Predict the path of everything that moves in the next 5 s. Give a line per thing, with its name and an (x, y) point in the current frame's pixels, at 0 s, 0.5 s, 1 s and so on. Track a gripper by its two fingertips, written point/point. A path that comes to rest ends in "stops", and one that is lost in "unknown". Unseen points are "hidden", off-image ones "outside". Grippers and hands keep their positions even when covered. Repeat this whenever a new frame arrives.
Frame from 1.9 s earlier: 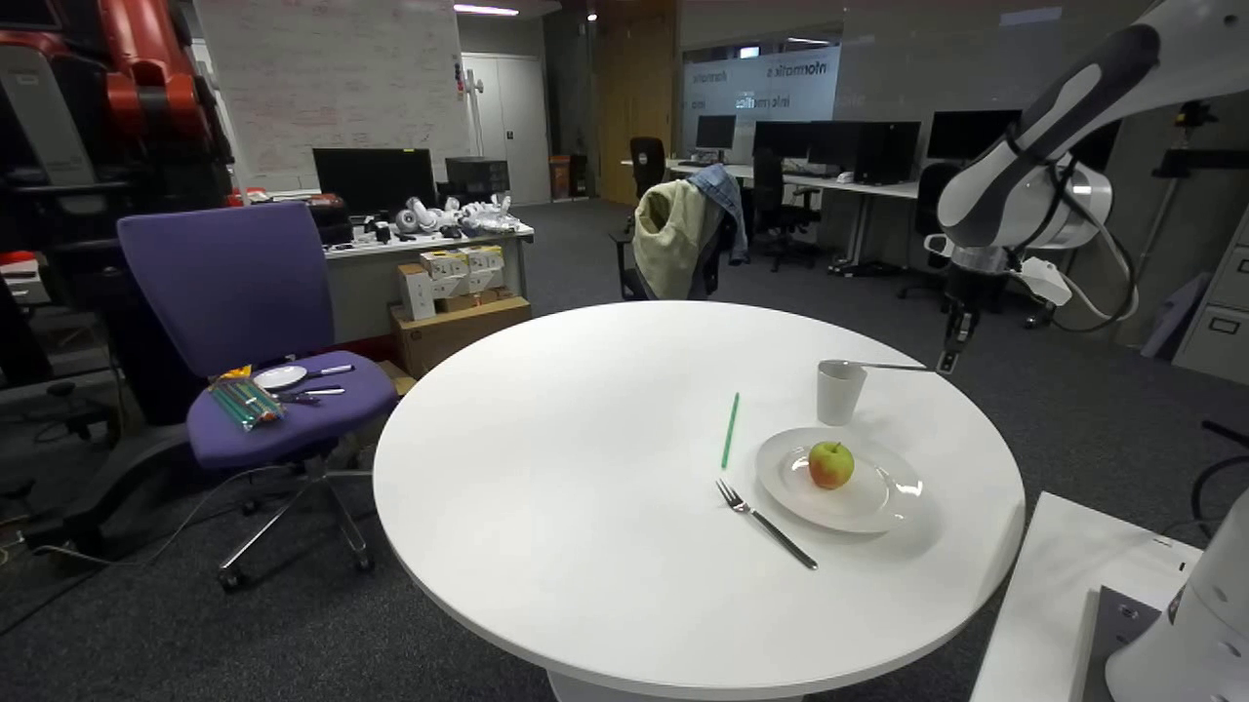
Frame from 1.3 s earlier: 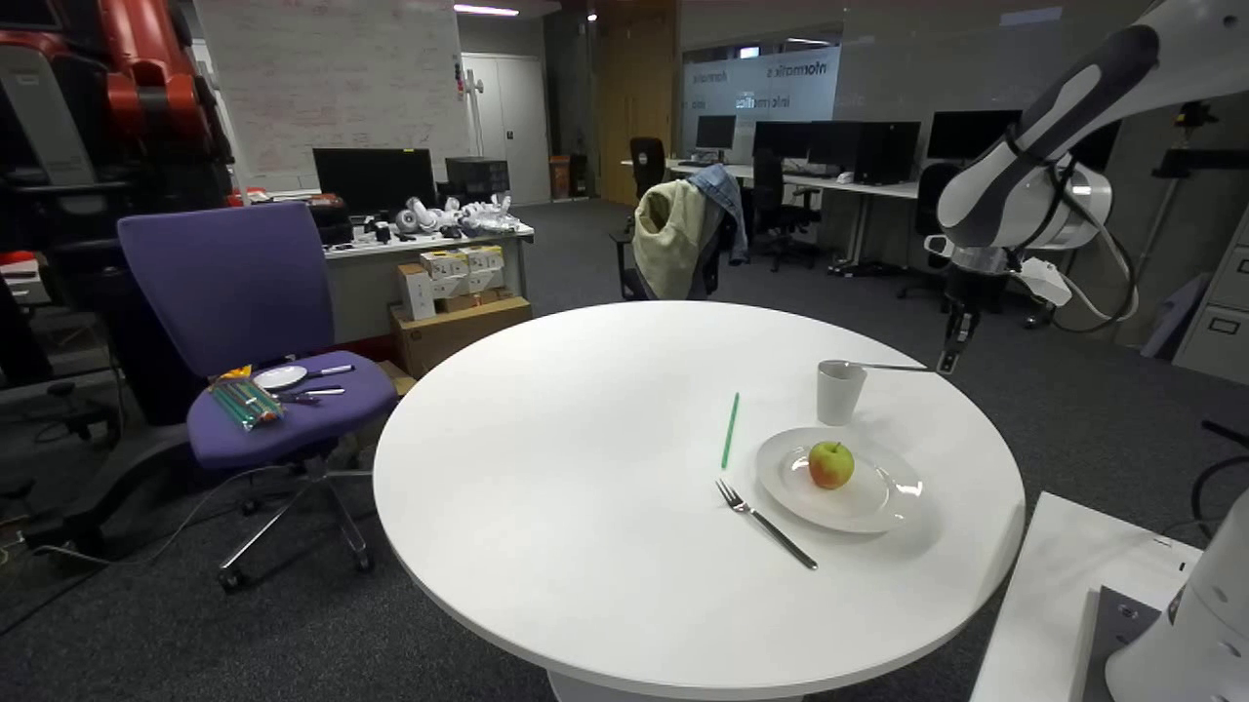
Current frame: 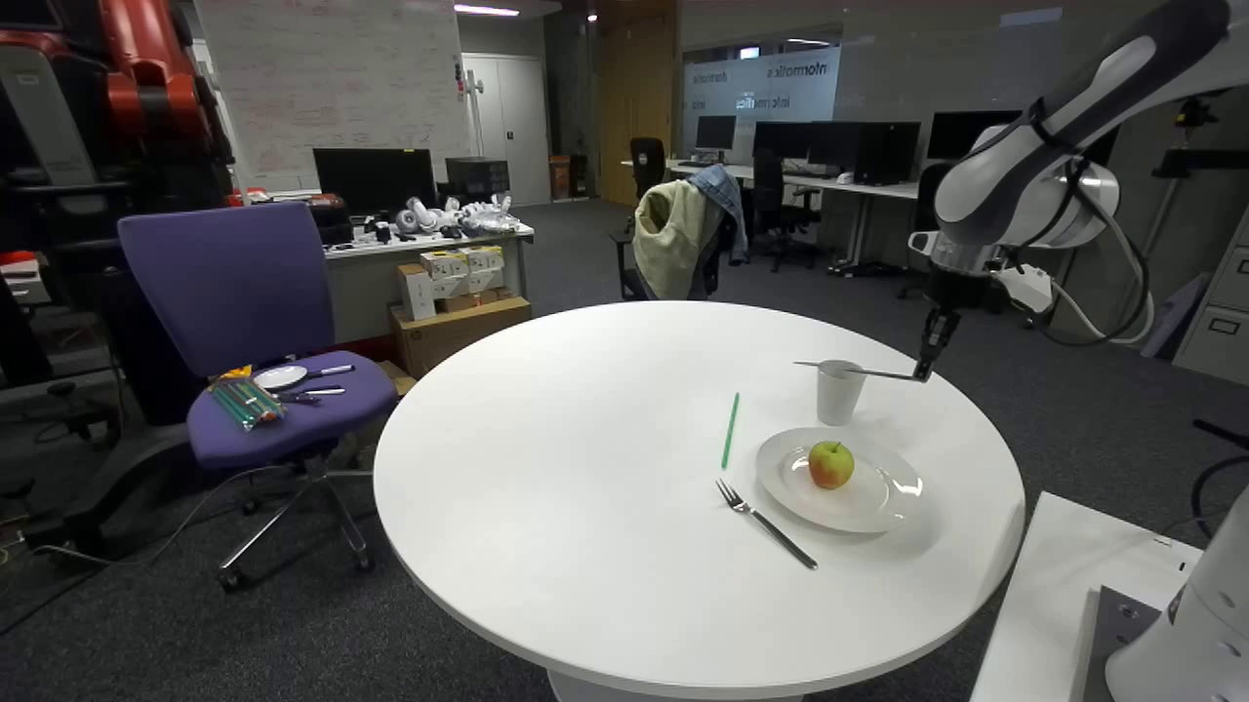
metal table knife: (859, 371) (863, 373) (868, 381) (872, 391) (874, 398) (873, 403) (872, 406) (866, 405) (860, 405) stops
gripper: (920, 378)/(919, 380) (921, 377)/(919, 380) (927, 385)/(925, 388) (930, 394)/(928, 397) (933, 399)/(931, 403) (932, 403)/(931, 406) (930, 406)/(928, 409) (920, 405)/(919, 408) (914, 405)/(912, 409) stops

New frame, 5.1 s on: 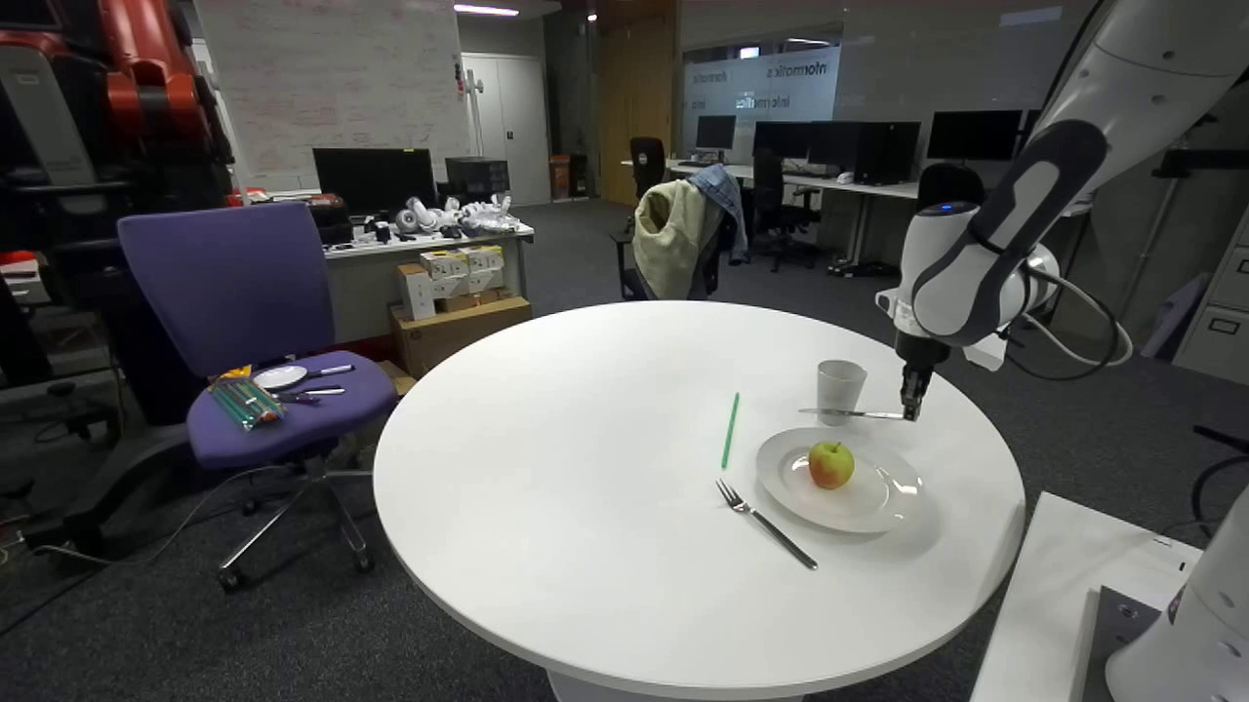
metal table knife: (857, 413) (861, 421) (866, 428) (870, 435) (864, 437) stops
gripper: (910, 414)/(909, 417) (914, 431)/(913, 435) (915, 435)/(914, 439) (917, 441)/(916, 444) (912, 447)/(910, 450) (906, 445)/(904, 452) (909, 430)/(902, 453) (908, 414)/(898, 443) (892, 405)/(878, 430) (883, 399)/(862, 421) (895, 397)/(877, 422)

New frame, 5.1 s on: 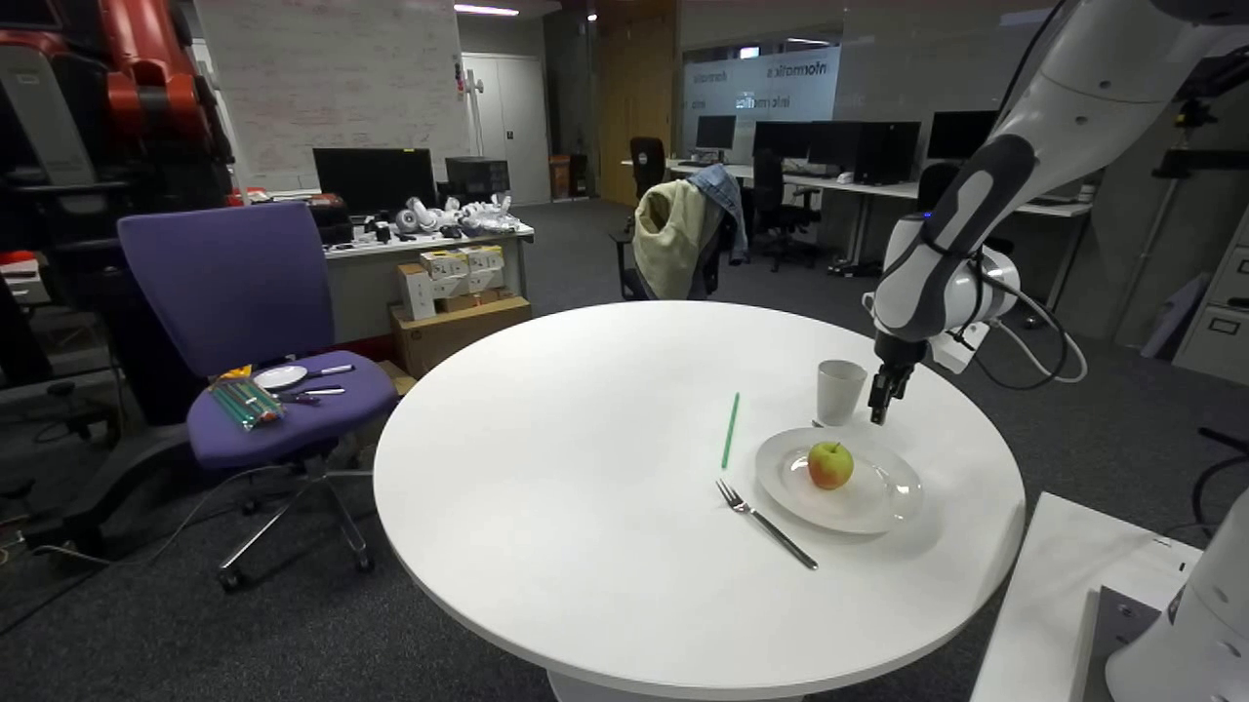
gripper: (894, 397)/(877, 422) (895, 398)/(877, 422) (896, 395)/(868, 416) (908, 398)/(875, 415) (904, 404)/(864, 412) (899, 394)/(859, 402) (893, 383)/(854, 393) (894, 360)/(856, 372) (896, 338)/(868, 356) (885, 298)/(866, 323) (845, 333)/(837, 357)

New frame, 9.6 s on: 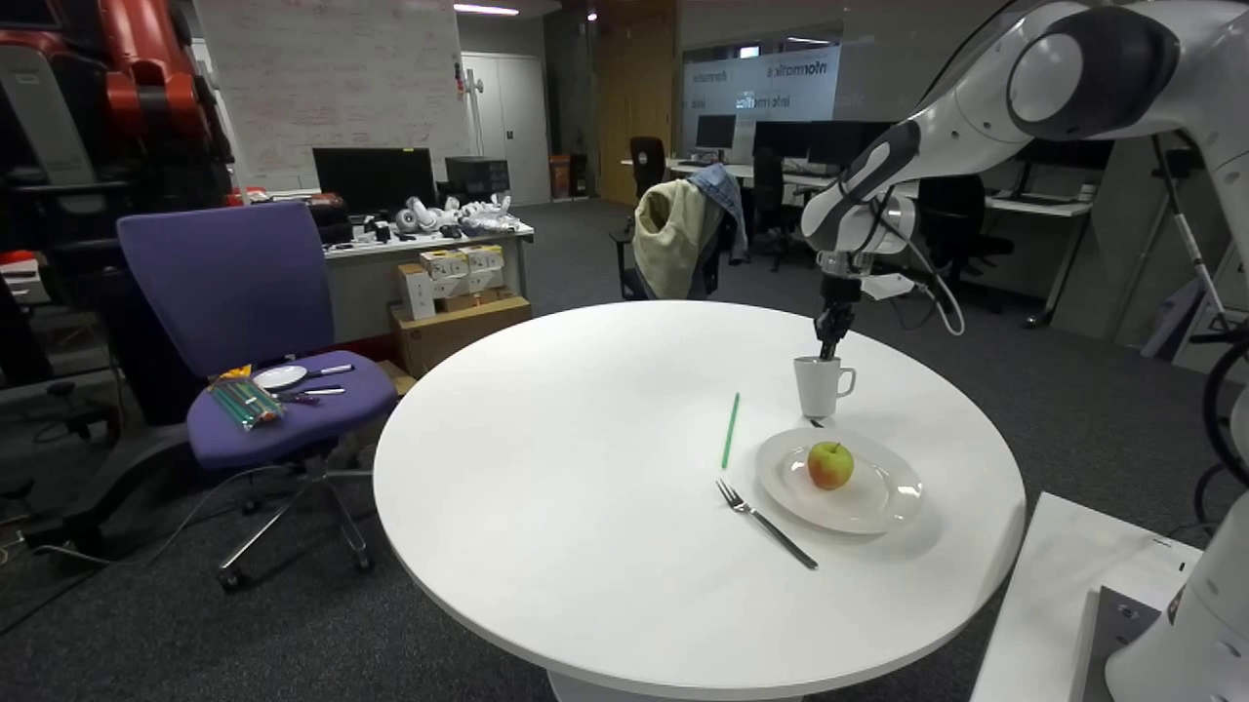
white mug: (820, 386) (833, 379) (845, 372) stops
gripper: (828, 360)/(826, 361) (840, 357)/(838, 357) (854, 343)/(853, 344) (857, 344)/(856, 345) (862, 346)/(860, 346) (868, 343)/(852, 348) (867, 318)/(840, 328) (849, 321)/(826, 333) (832, 369)/(809, 381) (834, 380)/(800, 391) (851, 397)/(813, 408)

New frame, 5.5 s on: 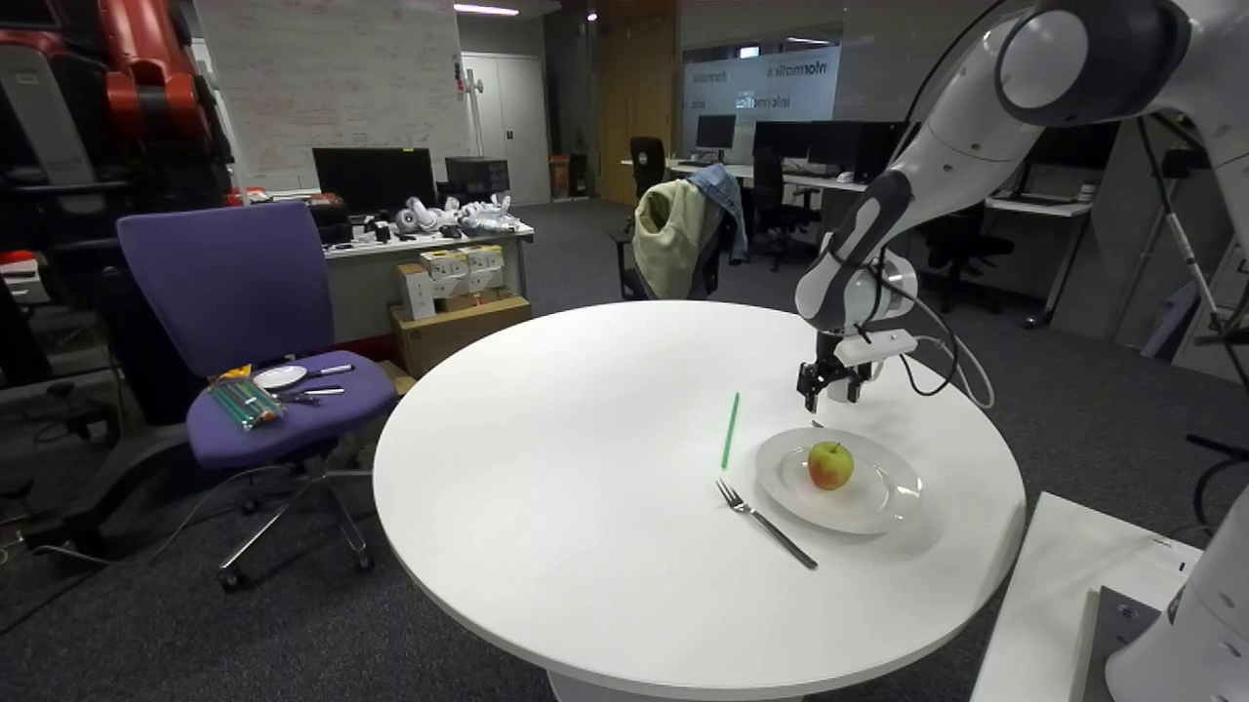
gripper: (851, 400)/(813, 411) (851, 402)/(813, 413) (849, 416)/(811, 426) (840, 422)/(817, 428) (832, 421)/(820, 425) (831, 421)/(823, 423) (826, 419)/(825, 419) (824, 418)/(823, 418) stops

